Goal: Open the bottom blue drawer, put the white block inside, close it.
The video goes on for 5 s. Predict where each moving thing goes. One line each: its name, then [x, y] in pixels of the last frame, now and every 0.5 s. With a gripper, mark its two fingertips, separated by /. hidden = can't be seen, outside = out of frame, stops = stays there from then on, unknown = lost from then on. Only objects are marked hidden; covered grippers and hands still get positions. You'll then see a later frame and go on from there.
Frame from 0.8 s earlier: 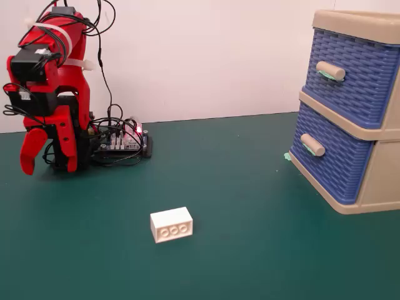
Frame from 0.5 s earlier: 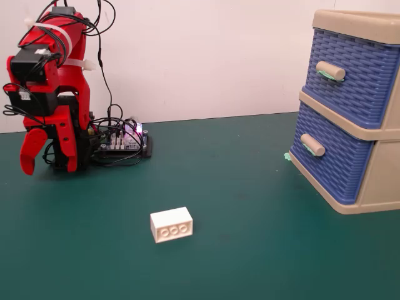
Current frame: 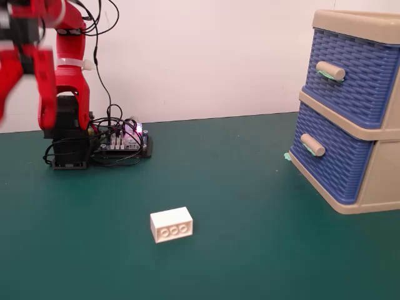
white toy block: [171, 224] [171, 224] [171, 224] [171, 224] [171, 224] [171, 224] [171, 224] [171, 224] [171, 224] [171, 224] [185, 207]
blue woven plastic drawer: [355, 150] [355, 150] [355, 150] [355, 150] [355, 150] [356, 150] [314, 154] [302, 155] stops
red robot gripper: [48, 127]/[0, 119] [211, 141]/[174, 158] [260, 136]/[240, 164] [301, 127]/[297, 164] [311, 131]/[306, 160] [314, 133]/[309, 153] [265, 140]/[258, 156] [211, 132]/[197, 160] [176, 169]/[160, 169] [166, 215]/[153, 196] [184, 221]/[173, 203]

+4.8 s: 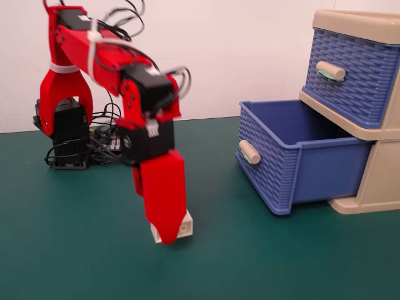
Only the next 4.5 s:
white toy block: [171, 224] [206, 181] [241, 137] [276, 94] hidden hidden hidden hidden hidden hidden
blue woven plastic drawer: [302, 155] [302, 155] [302, 155] [302, 155] [302, 155] [302, 155] [326, 153] [350, 151] [356, 150] [356, 150]
red robot gripper: [168, 242]/[159, 218] [209, 190]/[194, 180] [249, 139]/[229, 143] [290, 87]/[264, 105] [265, 77]/[231, 94] [241, 67]/[198, 84] [276, 102]/[241, 120] [312, 136]/[284, 156] [257, 100]/[215, 117] [126, 129]/[79, 130]

